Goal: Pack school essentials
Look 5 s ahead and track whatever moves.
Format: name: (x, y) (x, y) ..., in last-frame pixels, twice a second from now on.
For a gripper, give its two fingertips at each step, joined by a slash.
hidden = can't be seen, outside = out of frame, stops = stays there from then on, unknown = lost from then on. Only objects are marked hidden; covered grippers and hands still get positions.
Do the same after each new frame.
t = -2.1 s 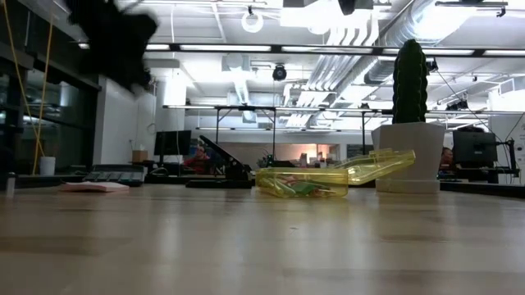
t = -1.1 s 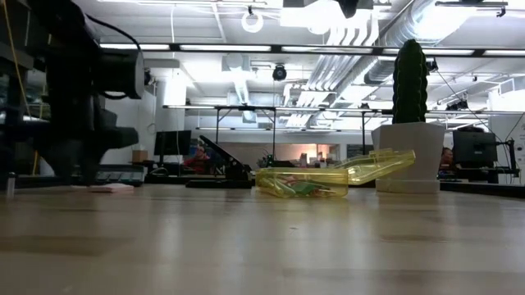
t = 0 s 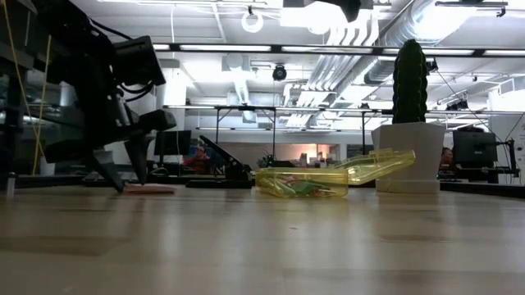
pink sticky note pad: (148, 188) (156, 188) (157, 188) (157, 188) (157, 188) (157, 188) (164, 188) (169, 184) (157, 182) (133, 186) (134, 188)
robot's left gripper: (122, 191)/(142, 185) (133, 187)/(134, 187) (162, 139)/(162, 139) (176, 119)/(179, 113) (148, 144)/(131, 145) (150, 179)/(130, 183) (147, 187)/(131, 193) (142, 187)/(142, 187) (156, 147)/(156, 147) (162, 95)/(162, 95) (152, 122)/(152, 120)
robot's right gripper: outside outside outside outside outside outside/(303, 1) outside/(304, 6) stops

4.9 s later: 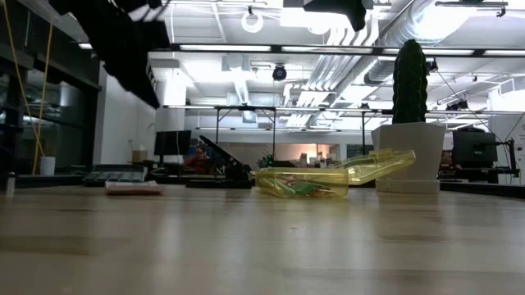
pink sticky note pad: (134, 188) (134, 188) (133, 189) (146, 167) (160, 145) (189, 71) (208, 2) (208, 1) (237, 32) (244, 32) (259, 36)
robot's left gripper: (158, 107)/(157, 106) (141, 165)/(146, 159) (139, 190)/(144, 188) (143, 187)/(143, 186) (162, 135)/(162, 135) (182, 60)/(182, 60) outside outside (222, 20)/(222, 20) (228, 20)/(228, 20) (228, 19)/(228, 19)
robot's right gripper: outside/(305, 8) outside/(305, 9) outside/(305, 9) outside/(305, 9) outside/(306, 10) outside/(306, 11) outside outside (263, 3)/(274, 19) (253, 16)/(264, 32) (257, 24)/(259, 26)

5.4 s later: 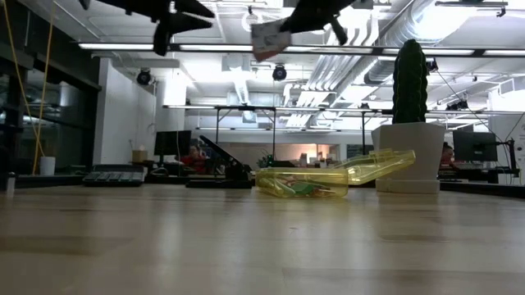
pink sticky note pad: (271, 39) (293, 67) (299, 107) (304, 147) (303, 172) (306, 180) stops
translucent yellow pencil box with hinged lid: (332, 175) (332, 175) (332, 175) (332, 175) (332, 175) (332, 175) (332, 175) (332, 175) (332, 175) (331, 174) (324, 166)
robot's left gripper: (214, 24)/(215, 17) outside outside outside outside outside (204, 24)/(206, 11) (228, 158)/(228, 158) (259, 182)/(259, 182) (266, 179)/(266, 179) (265, 179)/(265, 179)
robot's right gripper: (281, 30)/(281, 30) (323, 16)/(323, 16) (321, 14)/(321, 14) (313, 130)/(313, 130) (315, 157)/(318, 160) (299, 115)/(309, 126) (376, 101)/(378, 104) (421, 134)/(421, 134) (411, 157)/(411, 157) (399, 154)/(399, 154) (379, 130)/(379, 130)

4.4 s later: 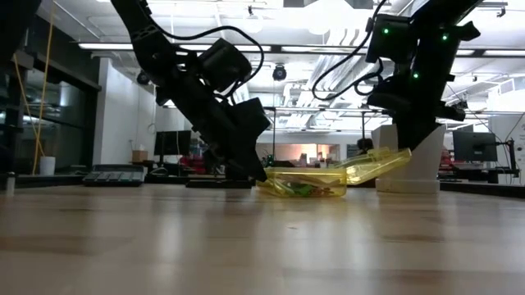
pink sticky note pad: (306, 181) (304, 181) (311, 181) (313, 181) (313, 181) (311, 181) (311, 181) (311, 181) (311, 181) (315, 181) (330, 181)
translucent yellow pencil box with hinged lid: (331, 175) (325, 167) (317, 156) (313, 157) (310, 166) (307, 174) (307, 177) (307, 178) (307, 178) (311, 178) (325, 178)
robot's left gripper: (266, 178)/(266, 178) (266, 179)/(266, 179) (269, 175)/(269, 175) (271, 173)/(271, 173) (267, 143)/(267, 143) (244, 50)/(244, 50) (244, 19)/(244, 19) (247, 5)/(247, 5) outside stops
robot's right gripper: (401, 156)/(401, 156) (383, 132)/(383, 132) (349, 112)/(349, 112) (326, 126)/(326, 126) (315, 144)/(315, 144) (306, 155)/(306, 155) (313, 167)/(313, 167) (301, 149)/(301, 149) (286, 143)/(286, 143) (286, 169)/(286, 169) (302, 140)/(302, 140)

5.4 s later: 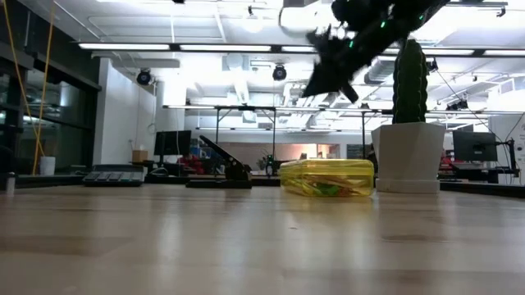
robot's left gripper: outside outside outside (158, 19)/(158, 19) (137, 60)/(137, 60) (134, 86)/(134, 85) (134, 85)/(134, 85) (134, 85)/(134, 85) (131, 73)/(131, 73) (125, 52)/(125, 52) (124, 54)/(124, 54)
robot's right gripper: (301, 102)/(301, 102) outside outside outside outside outside outside (416, 81)/(416, 81) (416, 87)/(416, 87) (417, 65)/(417, 65) (417, 71)/(417, 71)

